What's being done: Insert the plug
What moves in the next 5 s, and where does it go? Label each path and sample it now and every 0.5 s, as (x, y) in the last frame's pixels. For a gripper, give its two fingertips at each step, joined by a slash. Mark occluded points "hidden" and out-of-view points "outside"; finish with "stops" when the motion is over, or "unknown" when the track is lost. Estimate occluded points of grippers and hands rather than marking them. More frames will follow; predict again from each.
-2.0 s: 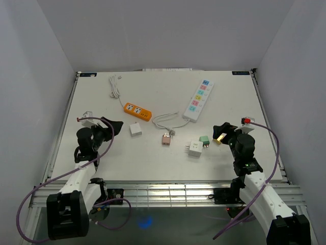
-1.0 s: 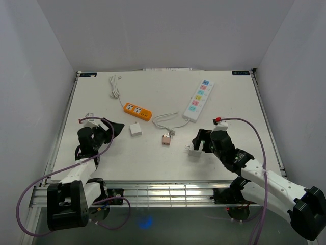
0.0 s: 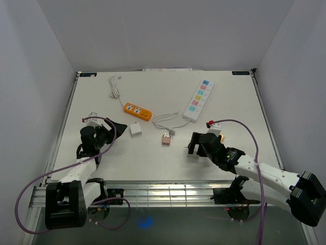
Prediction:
white cube adapter: (194, 150) (194, 150) (192, 148) (187, 143) (185, 142) (176, 142) (166, 137) (159, 132) (158, 130) (159, 130) (161, 130)
robot's left gripper: (117, 132)/(126, 125) (118, 131)/(127, 125) (126, 128)/(136, 121) (136, 124)/(147, 116) (137, 128)/(146, 118) (152, 130)/(161, 118) (157, 136)/(167, 123) (158, 135)/(166, 125) (157, 134)/(165, 125) (155, 131)/(163, 124) (158, 131)/(166, 126)
robot's right gripper: (189, 146)/(205, 147) (187, 148)/(203, 149) (187, 148)/(199, 146) (182, 145)/(193, 139) (180, 144)/(190, 137) (172, 146)/(180, 137) (164, 139)/(172, 129) (161, 138)/(168, 127) (158, 139)/(168, 125) (160, 138)/(171, 124) (167, 126)/(178, 115)

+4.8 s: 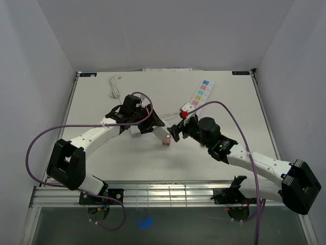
white cube adapter: (161, 130) (162, 130) (163, 129) (163, 128) (163, 128) (164, 128) (170, 125) (171, 120) (171, 120) (170, 121) (166, 115)
robot's left gripper: (156, 130)/(164, 125) (161, 129)/(168, 126) (160, 130)/(168, 126) (160, 127)/(167, 124) (160, 127)/(167, 124) (160, 126)/(167, 123) (144, 113)/(153, 107) (132, 102)/(139, 92) (131, 96)/(137, 87) (131, 92)/(137, 84) (135, 100)/(140, 93)
robot's right gripper: (167, 128)/(179, 116) (162, 133)/(170, 121) (162, 133)/(171, 122) (162, 133)/(171, 122) (163, 132)/(170, 124) (163, 132)/(170, 124) (168, 129)/(176, 123) (168, 123)/(176, 117) (168, 123)/(176, 117) (167, 123)/(176, 118) (162, 116)/(170, 110)

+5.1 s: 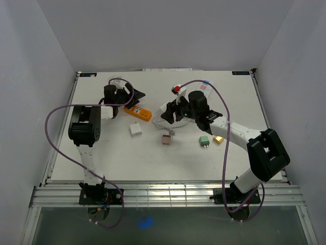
white cube adapter: (164, 112) (164, 115) (164, 116) (164, 116) (166, 117) (169, 116) (171, 115) (169, 116) (167, 115) (159, 118) (156, 117)
orange power strip: (138, 112) (138, 112) (138, 113) (139, 114) (142, 116) (147, 122) (153, 127) (155, 130) stops
robot's left gripper: (139, 101)/(145, 95) (143, 103)/(149, 98) (130, 95)/(136, 89) (131, 101)/(137, 96) (137, 103)/(143, 99) (149, 110)/(155, 108) (150, 113)/(156, 110) (152, 115)/(159, 111) (144, 112)/(152, 108) (134, 111)/(143, 105) (131, 121)/(140, 114)
robot's right gripper: (161, 115)/(169, 109) (162, 118)/(169, 111) (161, 118)/(169, 112) (161, 119)/(168, 112) (165, 120)/(173, 113) (170, 115)/(178, 109) (168, 121)/(176, 116) (166, 123)/(174, 117) (165, 120)/(173, 114) (157, 123)/(165, 116) (153, 124)/(160, 118)

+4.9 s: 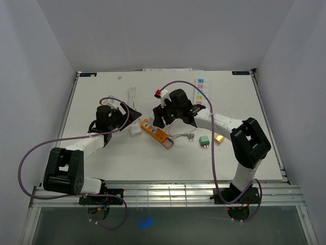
white cube adapter: (156, 117) (156, 117) (156, 118) (157, 121) (156, 122) (155, 123) (155, 123) stops
robot's left gripper: (131, 121)/(141, 114) (126, 121)/(137, 114) (126, 121)/(136, 114) stops

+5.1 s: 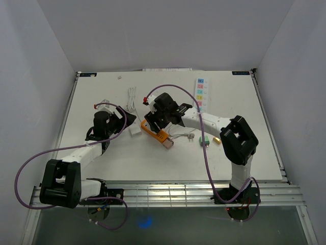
robot's right gripper: (152, 129)/(159, 122) (152, 129)/(160, 121) (152, 129)/(159, 121) (152, 129)/(159, 121) (153, 130)/(161, 122) (153, 130)/(160, 122) (152, 129)/(160, 121) (152, 129)/(160, 121) (152, 129)/(159, 122) (152, 128)/(160, 121) (154, 127)/(165, 117)

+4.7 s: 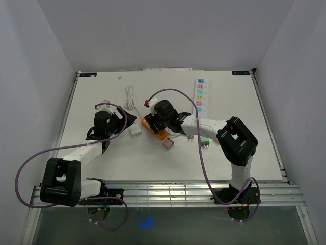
pink plug adapter: (168, 143) (168, 144) (169, 144) (169, 144) (168, 144) (168, 144) (167, 144) (161, 139) (150, 130) stops
robot's left gripper: (125, 124)/(136, 117) (125, 124)/(136, 117) (125, 124)/(136, 118) (125, 125)/(136, 118) (125, 126)/(136, 119) (125, 126)/(136, 119) (125, 126)/(136, 119) (131, 126)/(140, 118) (141, 128)/(147, 120) (148, 129)/(152, 122) (150, 129)/(153, 123)
robot's right gripper: (152, 128)/(160, 120) (153, 123)/(164, 113) (160, 125)/(172, 115) (170, 138)/(180, 128) (168, 149)/(177, 140) (165, 147)/(172, 140) (164, 147)/(170, 141) (158, 140)/(163, 135) (147, 131)/(153, 126) stops

